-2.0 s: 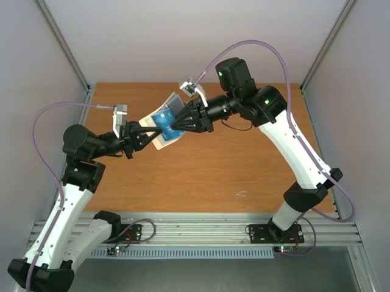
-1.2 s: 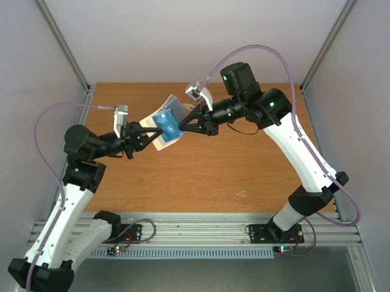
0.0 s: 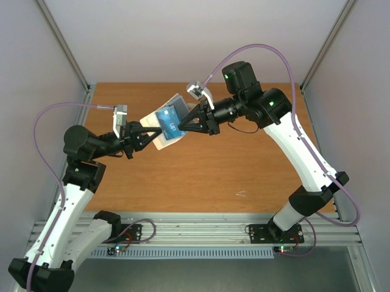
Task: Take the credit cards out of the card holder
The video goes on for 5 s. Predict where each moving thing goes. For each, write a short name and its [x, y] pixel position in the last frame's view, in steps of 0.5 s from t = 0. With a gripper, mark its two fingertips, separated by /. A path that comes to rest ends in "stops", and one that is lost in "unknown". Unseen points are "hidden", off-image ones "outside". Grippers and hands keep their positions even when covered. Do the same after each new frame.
beige card holder with clear sleeves: [165, 121] [163, 121] [162, 121] [163, 122] [163, 121] [163, 121] [164, 122] [164, 122] [161, 122] [158, 120] [157, 119]
blue credit card: [170, 123] [169, 122] [168, 122] [168, 123] [168, 124] [175, 122] [187, 117] [215, 105] [233, 120] [237, 161] [243, 178]
robot's right gripper: [180, 127]/[180, 127] [181, 125]/[181, 125] [178, 124]/[178, 124] [172, 124]/[172, 124] [172, 125]/[172, 125] [184, 119]/[184, 119] [188, 119]/[188, 119] [224, 100]/[224, 100] [230, 119]/[230, 119] [235, 153]/[235, 153] [230, 158]/[230, 158]

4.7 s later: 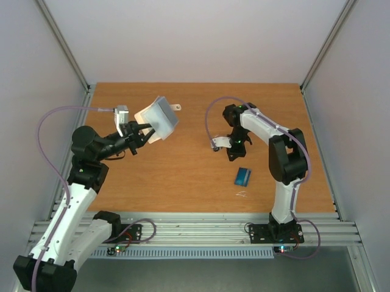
blue credit card: [243, 176] [244, 179] [244, 179] [243, 180] [229, 173] [224, 170] hidden [224, 167] [223, 163] stops
robot's right gripper: [231, 161]/[231, 161] [231, 149]/[231, 143] [246, 175]/[259, 173] [237, 186]/[249, 188] [223, 166]/[234, 169] [225, 163]/[237, 160] [222, 181]/[223, 180] [232, 176]/[232, 176] [230, 170]/[230, 170] [211, 117]/[215, 111] [178, 117]/[173, 97]

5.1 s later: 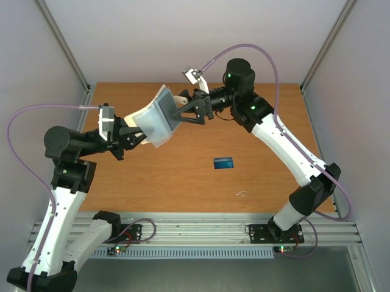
beige card holder with clear sleeves: [154, 118] [157, 117] [159, 117] [159, 119] [158, 118] [156, 117] [157, 116] [166, 112] [165, 116] [167, 114] [161, 113]
black VIP card: hidden hidden hidden hidden [156, 126] [153, 123] [154, 121] [159, 118] [155, 122] [155, 121] [153, 118]
robot's left gripper: [153, 127]/[153, 128] [151, 122]/[154, 138] [153, 118]/[158, 135] [156, 121]/[157, 125] [157, 124]/[157, 124] [155, 122]/[155, 122] [152, 120]/[157, 125] [153, 121]/[160, 129] [153, 121]/[160, 128] [158, 128]/[158, 129] [153, 124]/[154, 124]
robot's right gripper: [174, 123]/[165, 105] [173, 118]/[173, 117] [174, 122]/[174, 120] [172, 119]/[173, 117] [180, 123]/[180, 108] [169, 127]/[171, 109] [176, 112]/[176, 111] [180, 115]/[180, 114] [178, 122]/[178, 121] [184, 119]/[184, 115] [184, 117]/[186, 110]

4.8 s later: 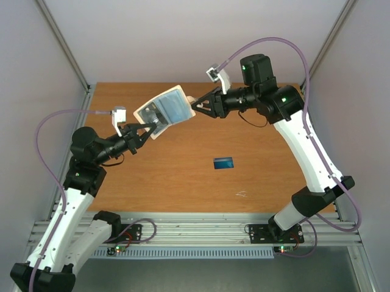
beige card holder with clear sleeves: [165, 111] [154, 116] [146, 129] [149, 121] [158, 112] [162, 111] [161, 114] [159, 117] [154, 120] [147, 124] [141, 127]
black VIP card: [153, 118] [152, 118] hidden [141, 124] [150, 119] [154, 119] [155, 119] [157, 118] [169, 126] [192, 141] [213, 158]
robot's left gripper: [154, 124]/[155, 125] [153, 123]/[153, 124] [129, 135]/[130, 135] [135, 136]/[136, 136] [153, 125]/[154, 125] [156, 126]/[156, 126] [155, 127]/[155, 128] [154, 129]/[155, 131] [156, 131]/[156, 131] [157, 132]/[157, 132] [141, 133]/[141, 133]
robot's right gripper: [193, 109]/[195, 102] [166, 128]/[167, 121] [170, 126]/[171, 118] [150, 130]/[151, 125] [161, 120]/[161, 116] [167, 123]/[167, 117] [164, 125]/[164, 119] [164, 123]/[164, 123] [169, 120]/[169, 120] [188, 106]/[188, 106] [222, 163]/[222, 163]

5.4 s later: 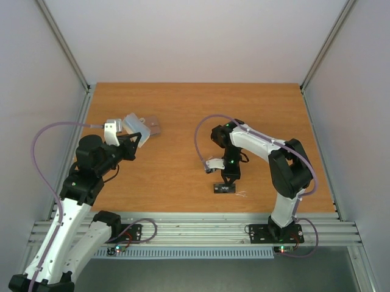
beige card holder with clear sleeves: [141, 128] [141, 128] [151, 124] [158, 122] [159, 124] [157, 126] [155, 130] [151, 131] [141, 127] stops
robot's left gripper: [138, 134]/[139, 134] [138, 134]/[139, 134] [144, 133]/[145, 133] [152, 139]/[152, 140] [152, 144]/[152, 145] [151, 131]/[156, 147] [152, 130]/[152, 131] [151, 128]/[152, 129] [141, 121]/[141, 121] stops
robot's right gripper: [228, 186]/[228, 186] [228, 188]/[227, 187] [214, 157]/[213, 144] [185, 135]/[184, 106] [172, 136]/[164, 110] [169, 133]/[168, 132] [167, 138]/[166, 128] [178, 135]/[177, 117] [149, 148]/[152, 123] [142, 140]/[148, 117] [151, 128]/[155, 115]

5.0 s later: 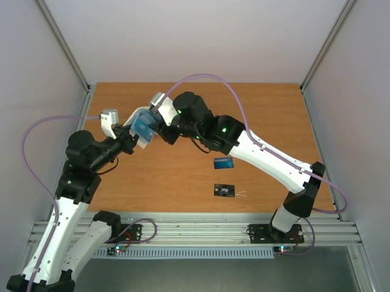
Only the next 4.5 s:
beige card holder with clear sleeves: [142, 126] [147, 124] [155, 121] [159, 114] [153, 117] [153, 119] [162, 122] [157, 118] [151, 121] [153, 127]
robot's left gripper: [142, 123]/[142, 123] [143, 124]/[144, 124] [148, 124]/[151, 127] [150, 125]/[153, 128] [152, 126]/[152, 126] [152, 128]/[152, 128] [151, 125]/[156, 133] [149, 122]/[157, 131] [146, 122]/[158, 131] [153, 127]/[153, 127]
robot's right gripper: [152, 127]/[156, 114] [155, 123]/[157, 119] [168, 119]/[168, 118] [167, 117]/[167, 116] [162, 124]/[164, 113] [161, 122]/[162, 116] [172, 122]/[172, 121] [167, 120]/[167, 119] [166, 117]/[167, 116] [167, 124]/[167, 123]

